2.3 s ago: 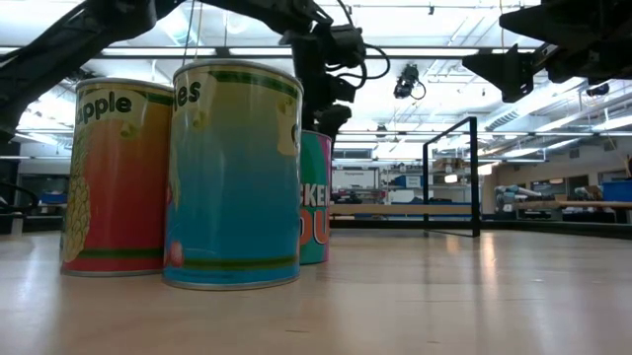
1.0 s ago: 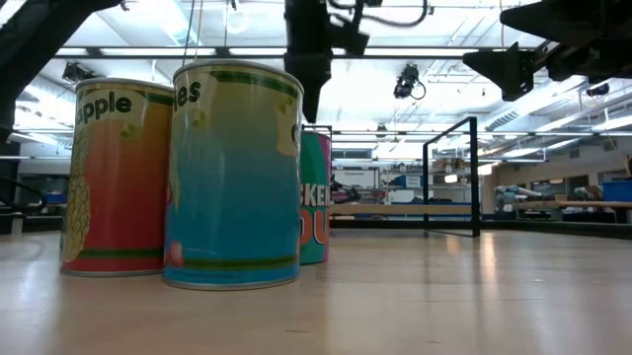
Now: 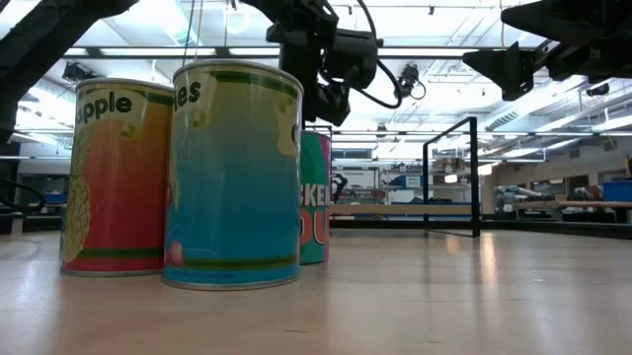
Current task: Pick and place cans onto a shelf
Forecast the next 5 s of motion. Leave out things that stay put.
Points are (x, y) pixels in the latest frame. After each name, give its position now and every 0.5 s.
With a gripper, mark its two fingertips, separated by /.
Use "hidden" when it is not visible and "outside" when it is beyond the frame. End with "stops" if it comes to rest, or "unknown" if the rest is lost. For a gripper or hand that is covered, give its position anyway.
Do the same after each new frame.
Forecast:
robot's left gripper: (291, 141)/(291, 170) (309, 142)/(311, 158) (311, 98)/(314, 65) (261, 67)/(258, 32) (233, 20)/outside (151, 62)/(134, 41) (121, 110)/(114, 111) (132, 167)/(109, 174) (142, 165)/(129, 176) (150, 192)/(138, 195) (193, 196)/(192, 192)

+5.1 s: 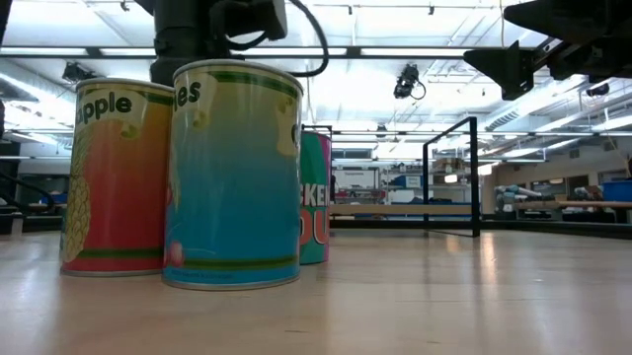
robot's left gripper: (203, 195)/(204, 190) (214, 194)/(219, 189) (275, 160)/(293, 144) (305, 142)/(325, 133) (292, 163)/(310, 160) (291, 163)/(311, 161) (295, 155)/(308, 161) (306, 132)/(313, 150) (332, 105)/(338, 89) (223, 90)/(214, 57) (60, 124)/outside
robot's right gripper: (501, 16)/(463, 56) (501, 15)/(463, 57) (498, 14)/(462, 55) (497, 17)/(461, 57) (497, 17)/(461, 57) (497, 16)/(461, 57) (497, 16)/(461, 57) (497, 17)/(461, 57) (497, 27)/(460, 65) (479, 35)/(444, 71) (470, 43)/(436, 76)

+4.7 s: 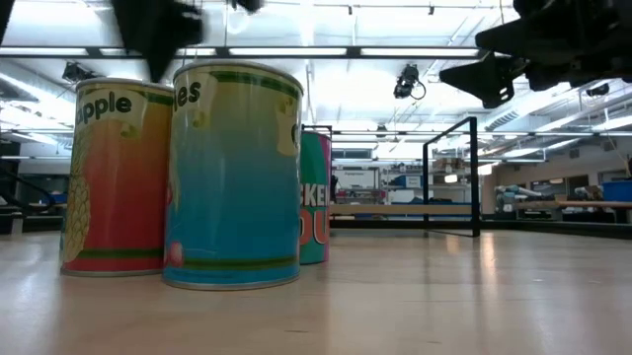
red and yellow pineapple can: (120, 177) (120, 177) (122, 177) (132, 173) (182, 136) (269, 96) (318, 119) (355, 148) (350, 170) stops
robot's left gripper: (146, 93)/(118, 62) (79, 139)/(7, 111) (113, 191)/(75, 178) (159, 191)/(139, 176) (166, 143)/(158, 110) (301, 110)/(320, 96) (331, 129)/(352, 121) (355, 150)/(368, 144) (345, 171)/(350, 168) (343, 170)/(348, 173) (351, 144)/(356, 155)

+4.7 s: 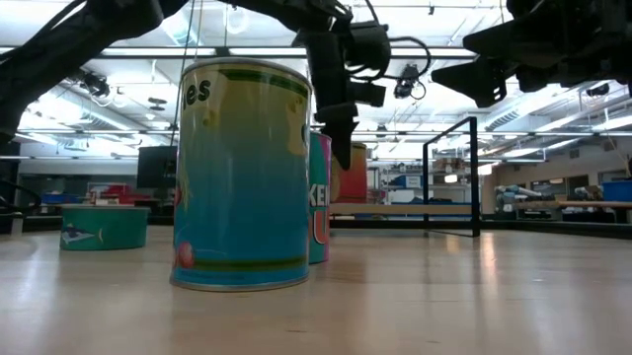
red and yellow pineapple can: (348, 173) (351, 174) (351, 174) (335, 175) stops
robot's left gripper: (346, 161)/(348, 168) (355, 141)/(359, 153) (375, 135)/(388, 143) (356, 145)/(370, 155) (360, 136)/(369, 145) (350, 137)/(344, 148) (346, 138)/(344, 153) (359, 123)/(359, 132) (331, 85)/(326, 83) (312, 46)/(304, 46) outside
robot's right gripper: (461, 45)/(430, 76) (461, 44)/(431, 76) (462, 44)/(431, 76) (462, 44)/(431, 76) (462, 44)/(431, 76) (462, 43)/(431, 76) (462, 43)/(431, 76) (462, 45)/(431, 77) (454, 55)/(413, 86) (408, 46)/(370, 82) outside/(345, 9)

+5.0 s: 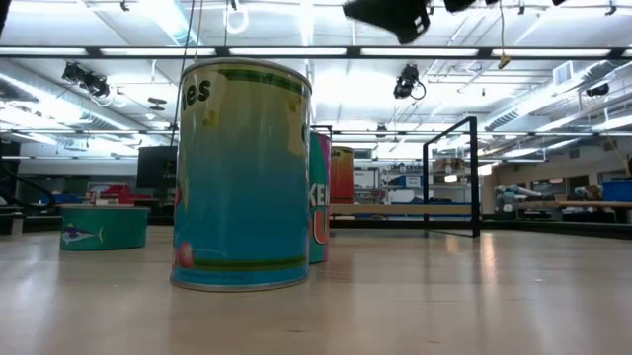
blue and yellow cherries can: (243, 175) (243, 175) (243, 175) (243, 175) (243, 175) (243, 175) (243, 175) (245, 176) (252, 179) (258, 182) (259, 182)
robot's left gripper: outside outside outside (144, 5)/outside (142, 84)/(84, 42) (109, 136)/outside (126, 143)/(45, 86) (160, 134)/(113, 85) (157, 131)/(111, 76) (157, 130)/(110, 76) (168, 132)/(128, 82)
robot's right gripper: outside/(345, 9) outside outside outside outside outside/(213, 8) outside/(198, 56) (209, 32)/(217, 69) (262, 73)/(250, 93) (317, 130)/(302, 114) (193, 25)/(217, 72)

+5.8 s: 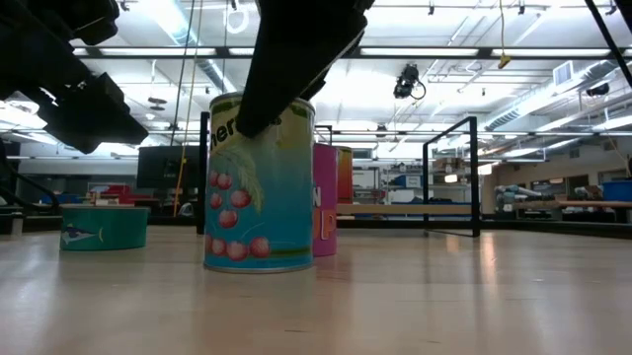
blue and yellow cherries can: (261, 182) (315, 159) (369, 135) (381, 132) (367, 143) (362, 152) (364, 160) (366, 169) stops
robot's left gripper: (142, 136)/(84, 77) (142, 136)/(85, 78) (140, 144)/(82, 91) (144, 142)/(87, 93) (147, 132)/(89, 79) (171, 138)/(131, 92) (174, 139)/(137, 95) (175, 135)/(136, 87) stops
robot's right gripper: (247, 131)/(257, 140) (258, 115)/(258, 136) (369, 47)/(333, 90) (374, 108)/(353, 113) (353, 113)/(351, 116) (350, 138)/(356, 140) (350, 146)/(359, 148) (352, 152)/(361, 152) (354, 152)/(363, 152) (380, 159)/(386, 151) (400, 162)/(404, 145)

